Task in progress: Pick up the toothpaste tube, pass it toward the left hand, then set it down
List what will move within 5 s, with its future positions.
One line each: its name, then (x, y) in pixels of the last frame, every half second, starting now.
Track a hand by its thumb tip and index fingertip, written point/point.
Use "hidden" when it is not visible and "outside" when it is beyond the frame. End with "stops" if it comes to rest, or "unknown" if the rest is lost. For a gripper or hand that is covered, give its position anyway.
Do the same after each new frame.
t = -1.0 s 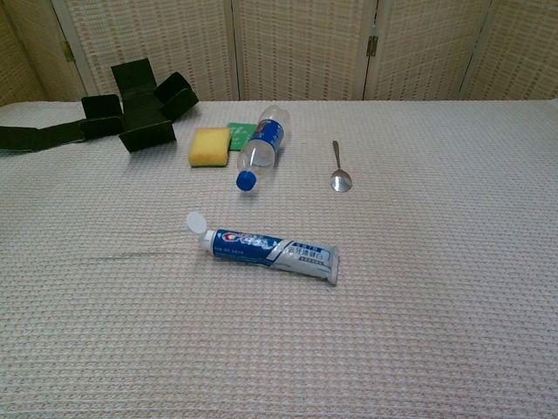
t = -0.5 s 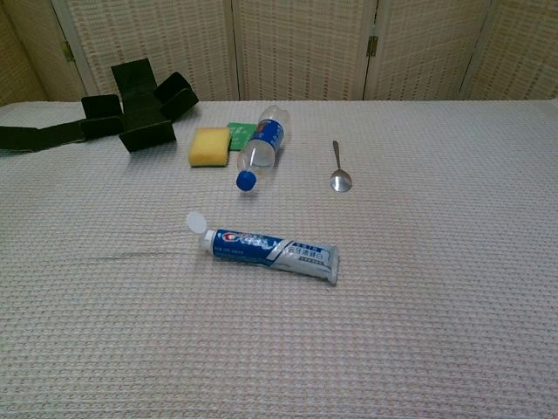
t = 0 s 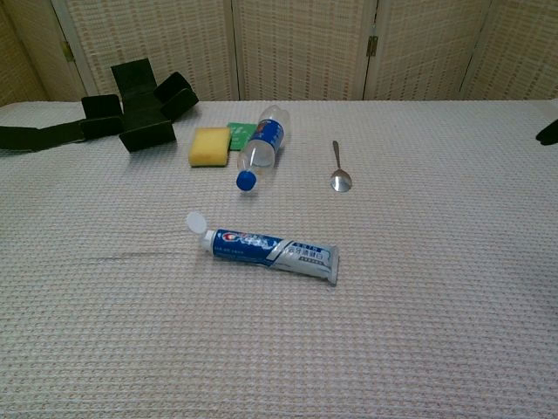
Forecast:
blue and white toothpaste tube: (266, 251) (266, 251) (266, 251) (265, 251) (261, 248) (260, 247) (259, 244) (264, 219) (263, 197) (249, 193) (244, 189)
left hand: outside outside outside outside outside outside outside (0, 157)/(14, 112) (47, 161)/(93, 122) (94, 174)/(160, 136) (94, 182)/(158, 145)
right hand: (556, 223)/(537, 138) (402, 262)/(359, 172) (311, 273)/(275, 192) (283, 272)/(255, 206) (271, 264)/(250, 216) (257, 258)/(247, 232) (253, 254)/(245, 229) (258, 229)/(251, 200) (258, 209)/(251, 178) (245, 205)/(239, 173) (241, 201)/(236, 169)

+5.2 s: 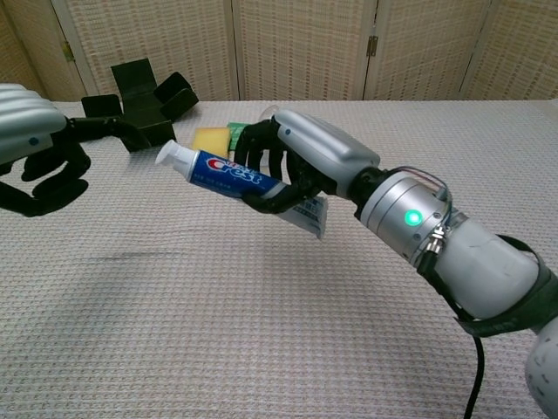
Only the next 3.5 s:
blue and white toothpaste tube: (247, 186) (244, 193) (212, 201) (175, 208) (150, 211) (178, 216) (261, 237) (297, 254)
left hand: (86, 183)/(148, 147) (78, 172)/(121, 86) (77, 99)/(136, 55) (87, 36)/(162, 45) (126, 68)/(184, 63) (109, 56)/(167, 52) (72, 72)/(119, 54) (31, 102)/(60, 67)
right hand: (243, 197)/(239, 165) (242, 205)/(239, 171) (208, 213)/(209, 176) (168, 218)/(173, 180) (139, 220)/(148, 181) (167, 223)/(173, 186) (251, 243)/(247, 213) (347, 208)/(335, 184)

